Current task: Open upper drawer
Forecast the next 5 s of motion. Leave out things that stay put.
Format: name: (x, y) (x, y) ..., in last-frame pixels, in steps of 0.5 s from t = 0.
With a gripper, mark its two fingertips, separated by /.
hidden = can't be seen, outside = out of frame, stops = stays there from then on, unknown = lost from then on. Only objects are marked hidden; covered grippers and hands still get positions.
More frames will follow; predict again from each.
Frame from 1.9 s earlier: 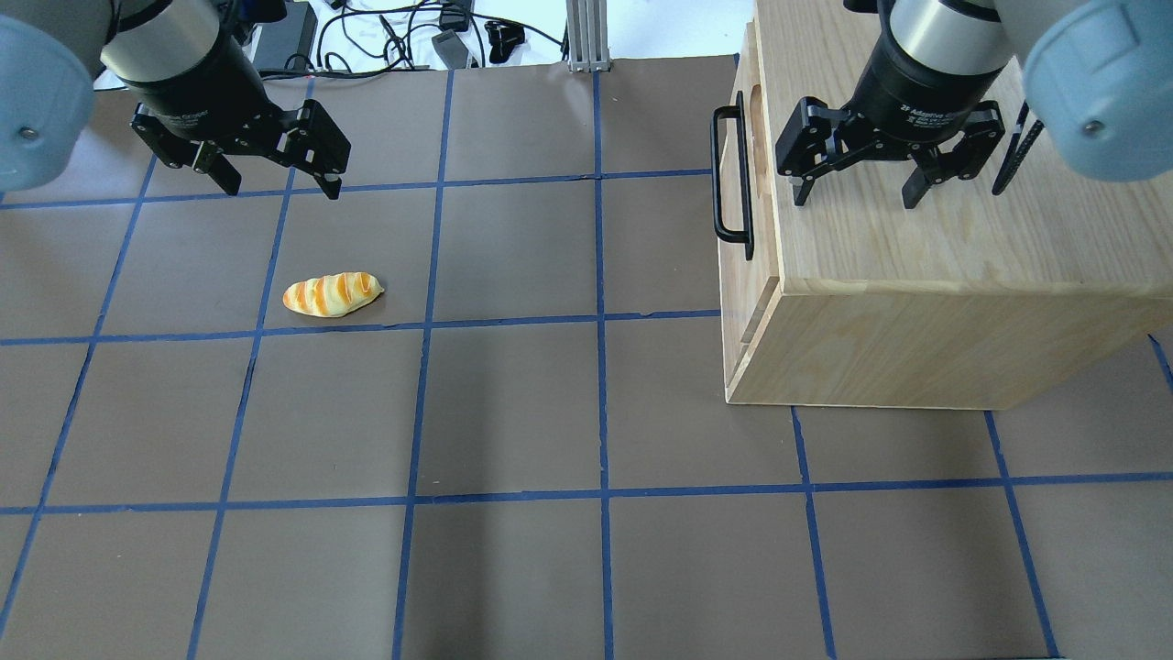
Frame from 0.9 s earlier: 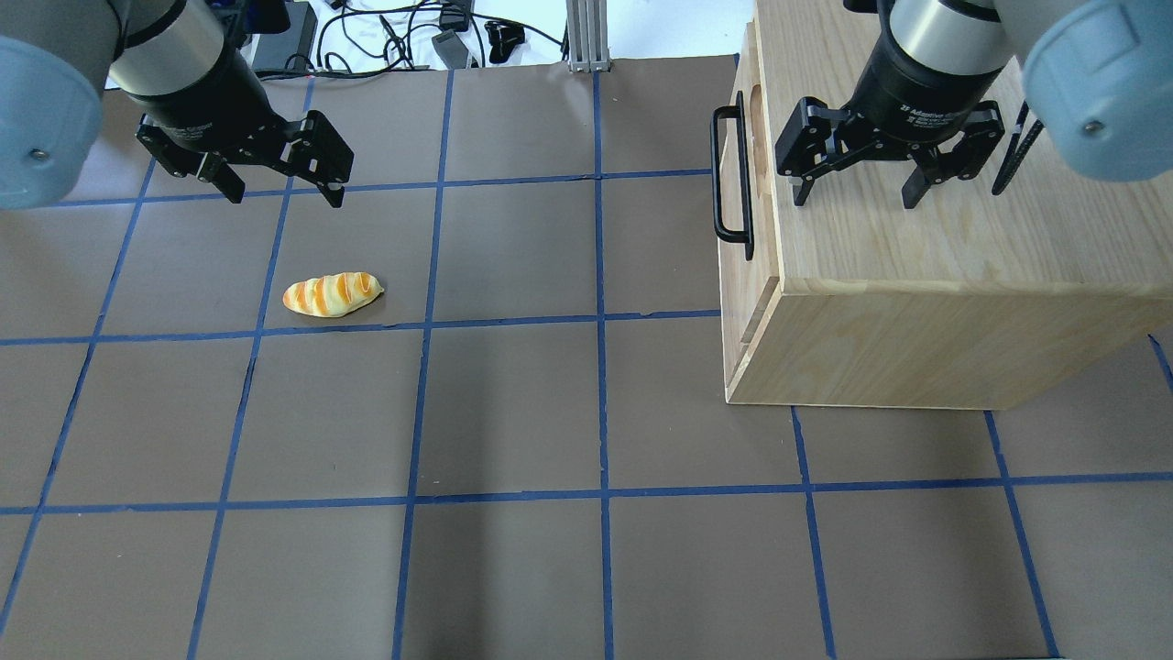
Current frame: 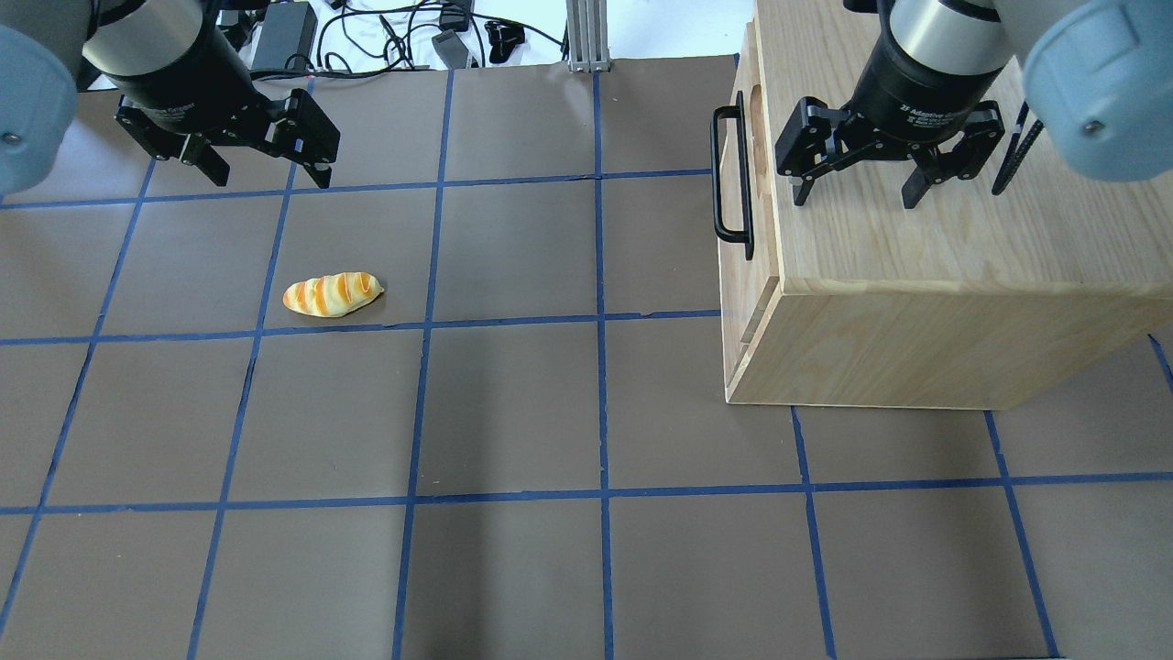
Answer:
robot's left gripper: (231, 179)/(325, 181) (269, 173)/(357, 166) (378, 160)/(462, 144) (478, 162)/(558, 141) (556, 164)/(634, 137) (610, 181)/(687, 153) (632, 189)/(710, 161) (644, 200)/(723, 173) (647, 203)/(726, 177) (647, 209)/(724, 183) (641, 207)/(718, 183)

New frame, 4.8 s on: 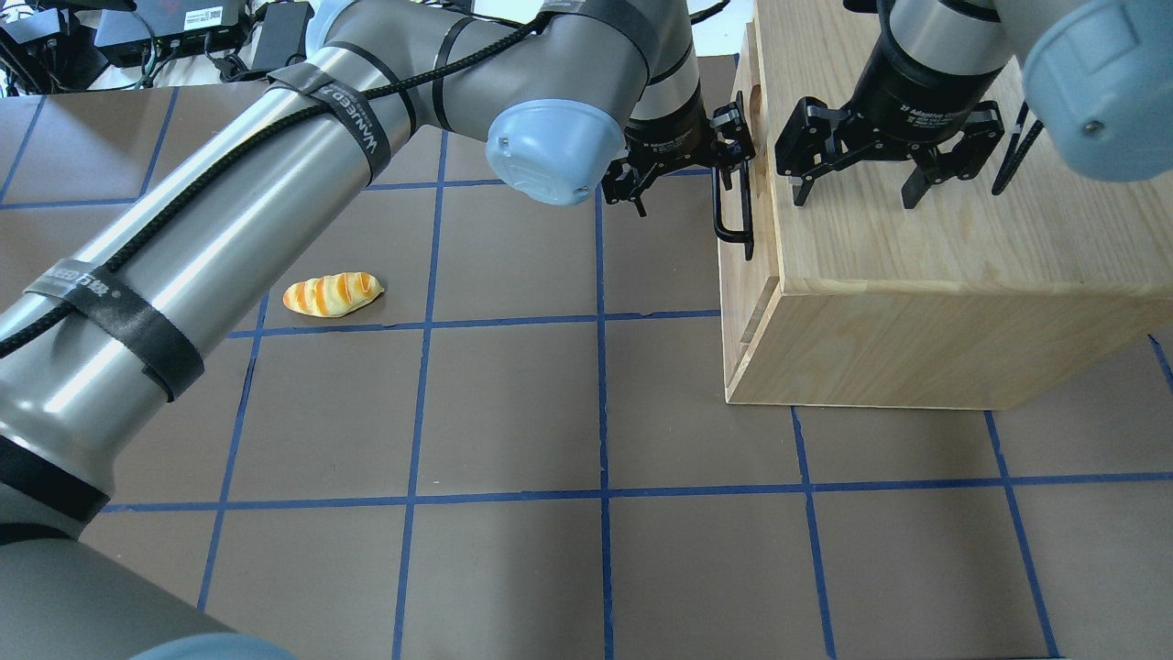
wooden upper drawer with black handle: (854, 176) (844, 176) (824, 176) (803, 176) (782, 176) (753, 176) (727, 176) (709, 176) (701, 178) (683, 178) (674, 178)
robot's left gripper: (645, 209)/(722, 185) (634, 206)/(711, 183) (622, 202)/(699, 182) (602, 193)/(679, 174) (574, 187)/(651, 169) (549, 183)/(624, 165) (525, 178)/(600, 159) (508, 179)/(583, 161) (499, 184)/(575, 166) (482, 184)/(557, 166) (475, 185)/(551, 166)

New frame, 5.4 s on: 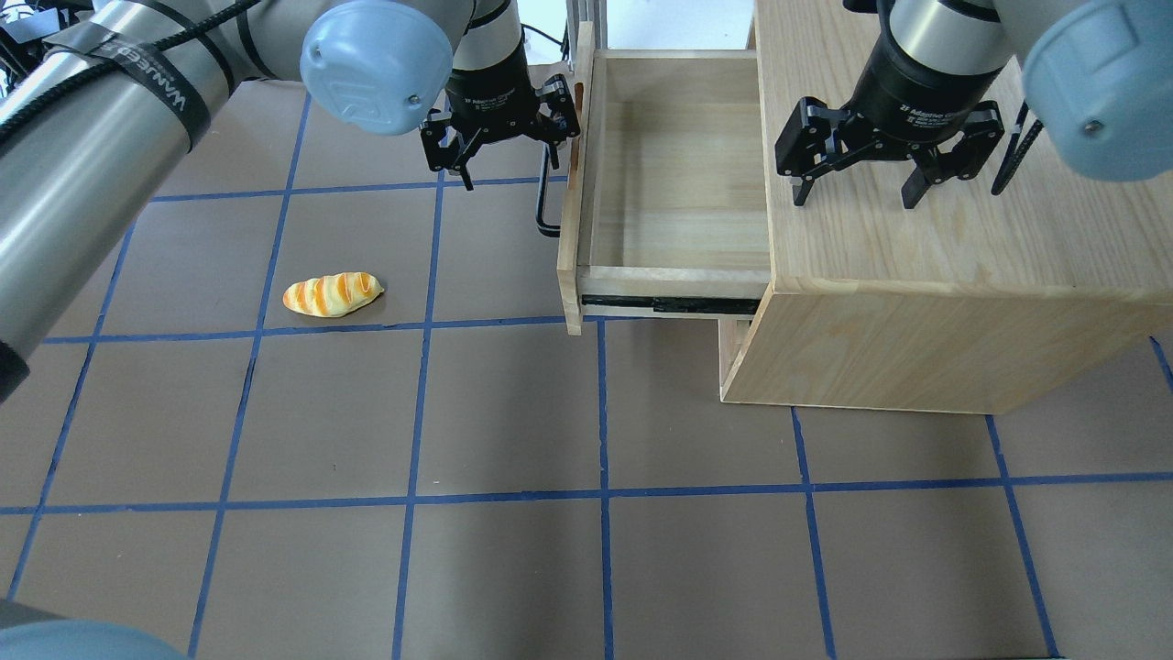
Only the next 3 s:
robot's left gripper: (472, 183)/(550, 163) (464, 176)/(545, 156) (424, 163)/(512, 144) (318, 132)/(411, 122) (238, 137)/(331, 132) (207, 158)/(300, 158) (208, 172)/(303, 171)

